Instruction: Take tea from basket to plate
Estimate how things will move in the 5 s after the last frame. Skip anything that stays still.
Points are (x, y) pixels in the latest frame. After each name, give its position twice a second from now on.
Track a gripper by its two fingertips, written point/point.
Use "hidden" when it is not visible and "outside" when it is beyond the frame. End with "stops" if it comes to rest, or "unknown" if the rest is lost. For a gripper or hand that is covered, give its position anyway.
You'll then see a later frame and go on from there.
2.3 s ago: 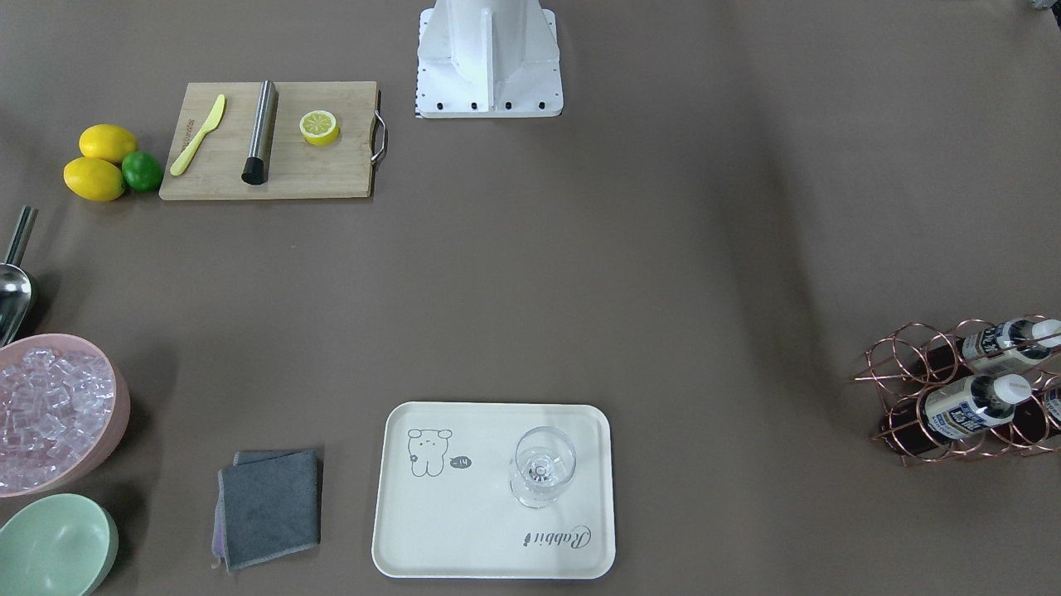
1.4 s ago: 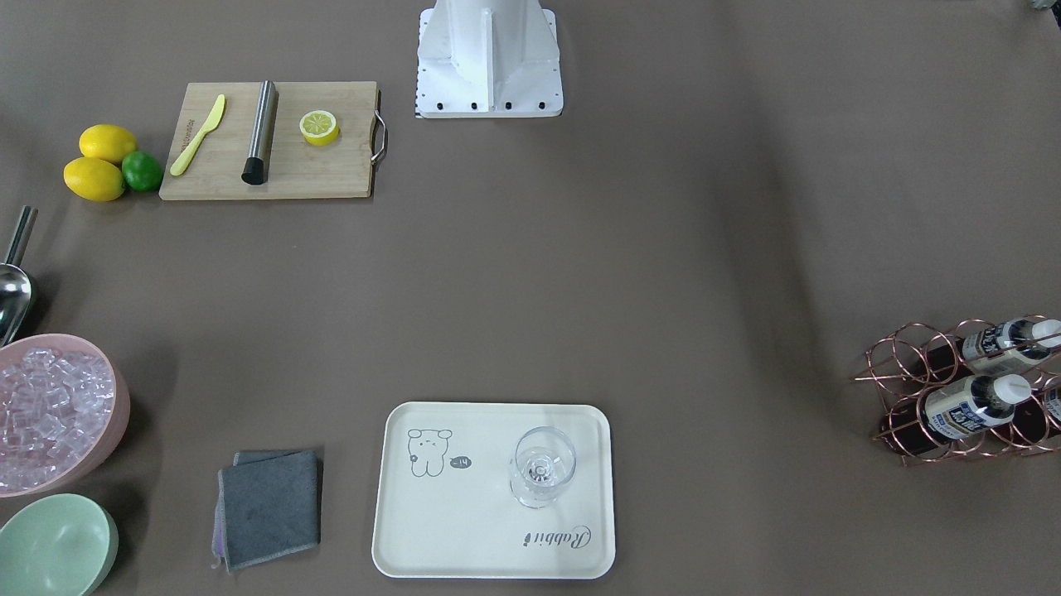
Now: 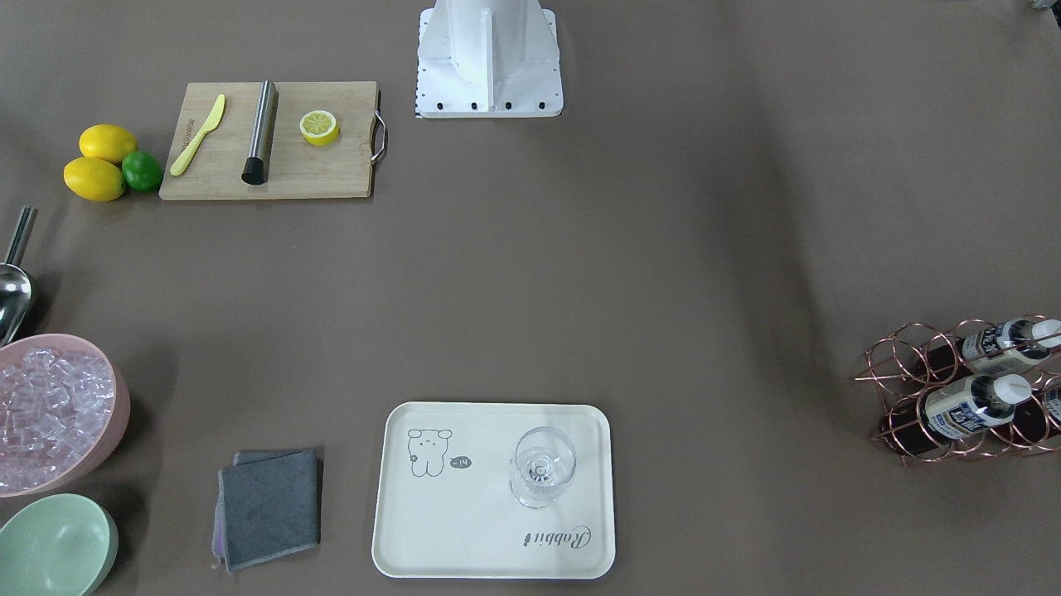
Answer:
robot's right gripper: outside outside outside outside outside (128, 289)/(57, 330) (251, 250)/(199, 308) (354, 181)/(322, 248) (365, 149)/(339, 218) (375, 138)/(353, 205) (381, 135)/(360, 201)

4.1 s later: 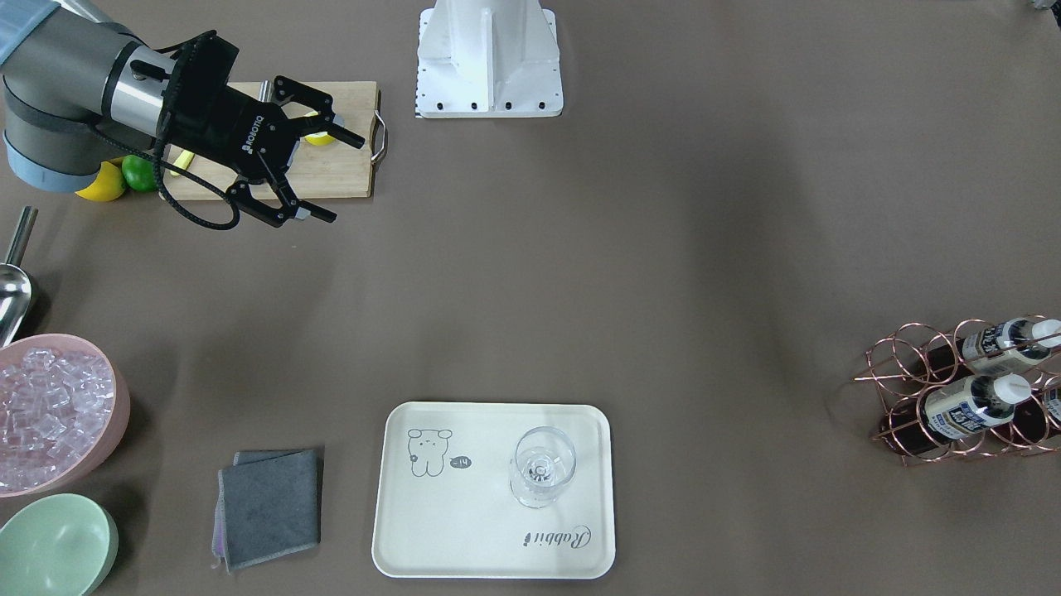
copper wire basket: (978, 391) (978, 391) (978, 391) (978, 391) (978, 385) (978, 378) (951, 359) (864, 308) (771, 267) (672, 240) (586, 223)
tea bottle with white cap: (955, 412) (955, 412) (955, 412) (955, 412) (957, 410) (960, 409) (932, 393) (836, 346) (736, 307) (630, 280) (539, 260)
tea bottle with white cap: (991, 351) (991, 351) (991, 351) (991, 351) (996, 347) (1001, 344) (975, 324) (879, 270) (779, 228) (673, 201) (586, 187)
tea bottle with white cap: (1051, 414) (1051, 414) (1051, 414) (1051, 414) (1052, 412) (1054, 410) (1031, 391) (956, 331) (867, 283) (756, 251) (664, 234)
robot's left gripper: outside outside outside outside outside outside outside (1027, 265)/(1041, 278) (845, 192)/(857, 205) (701, 154)/(710, 167) (609, 144)/(614, 155)
robot's right gripper: (363, 148)/(337, 217) (377, 137)/(355, 204) (381, 135)/(360, 201) (396, 140)/(375, 207) (393, 142)/(371, 208) (388, 144)/(367, 210) (387, 142)/(365, 208) (383, 145)/(362, 205) (370, 147)/(348, 204) (361, 150)/(339, 206) (355, 152)/(334, 208)

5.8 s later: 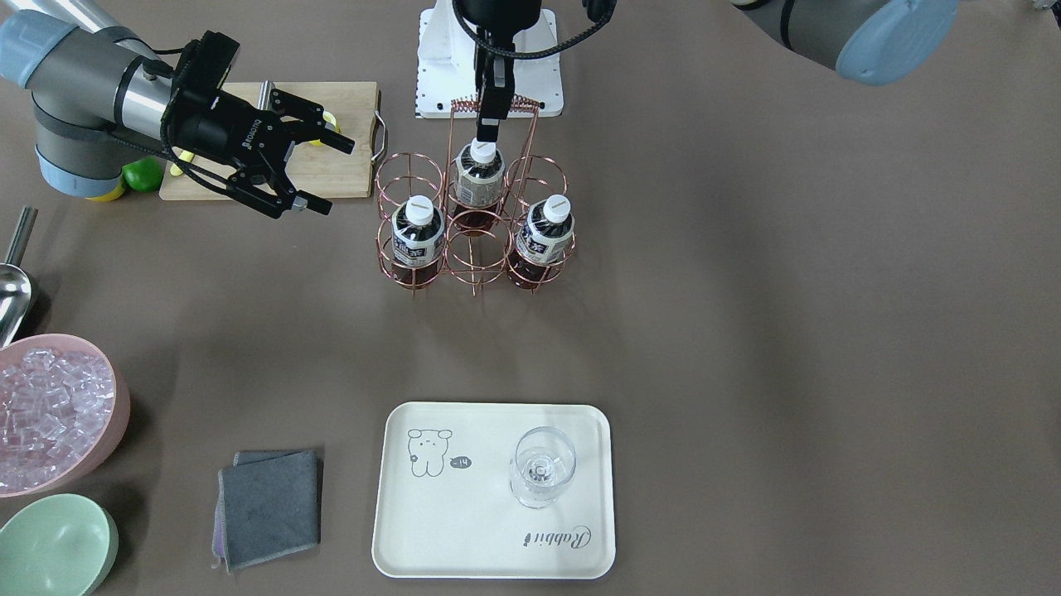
robot's right gripper: (354, 151)/(332, 207) (352, 150)/(330, 206) (351, 149)/(329, 205) (350, 149)/(328, 205) (358, 154)/(336, 210) (388, 163)/(367, 219) (392, 166)/(372, 222) (416, 173)/(396, 231) (427, 180)/(407, 237) (429, 195)/(412, 244) (432, 205)/(423, 231)

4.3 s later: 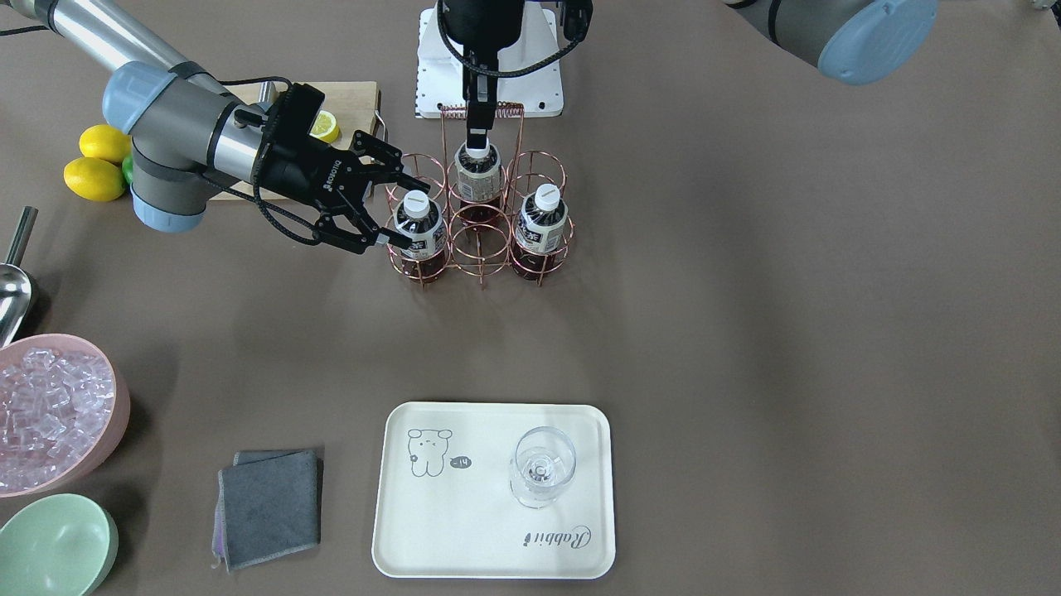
copper wire basket: (479, 209) (479, 209) (479, 209) (479, 209) (479, 209) (499, 216) (550, 235) (600, 254) (666, 278) (754, 311) (830, 348)
tea bottle with white cap: (419, 235) (418, 237) (416, 236) (419, 217) (376, 214) (356, 248) (373, 340) (390, 433) (407, 480) (424, 462) (428, 458)
tea bottle with white cap: (477, 182) (477, 182) (478, 182) (481, 177) (480, 180) (500, 189) (554, 206) (608, 223) (679, 246) (772, 278) (850, 313)
tea bottle with white cap: (539, 228) (539, 228) (539, 229) (540, 230) (540, 229) (563, 239) (619, 264) (675, 290) (747, 320) (840, 356) (914, 392)
robot's left gripper: (477, 139)/(477, 150) (477, 139)/(477, 150) (477, 138)/(477, 149) (477, 138)/(477, 149) (477, 138)/(477, 149) (489, 141)/(489, 152) (544, 157)/(547, 170) (647, 174)/(652, 188) (743, 197)/(746, 212) (878, 237)/(885, 253) (993, 298)/(1004, 315)
robot's right gripper: (428, 192)/(410, 244) (432, 199)/(419, 237) (432, 204)/(424, 226) (432, 177)/(424, 201) (406, 134)/(394, 162) (311, 198)/(286, 230) (288, 396)/(254, 430) (368, 479)/(336, 508) (413, 466)/(386, 489) (432, 446)/(407, 467) (437, 439)/(409, 464)

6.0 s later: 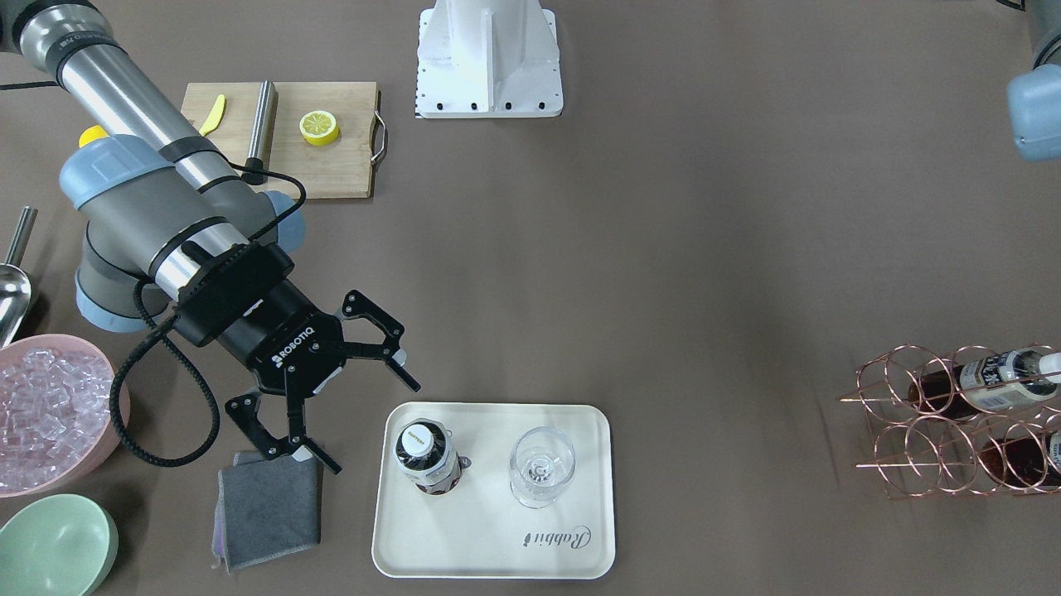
copper wire basket: (970, 421) (978, 426) (986, 432) (990, 436) (983, 439) stops
tea bottle with white cap: (991, 382) (1000, 390) (1009, 397) (1013, 403) stops
tea bottle with white cap: (1044, 460) (1047, 468) (1049, 476) stops
robot's right gripper: (417, 394)/(344, 467) (331, 409)/(259, 479) (249, 332)/(181, 387) (103, 269)/(39, 311) outside outside outside outside outside stops

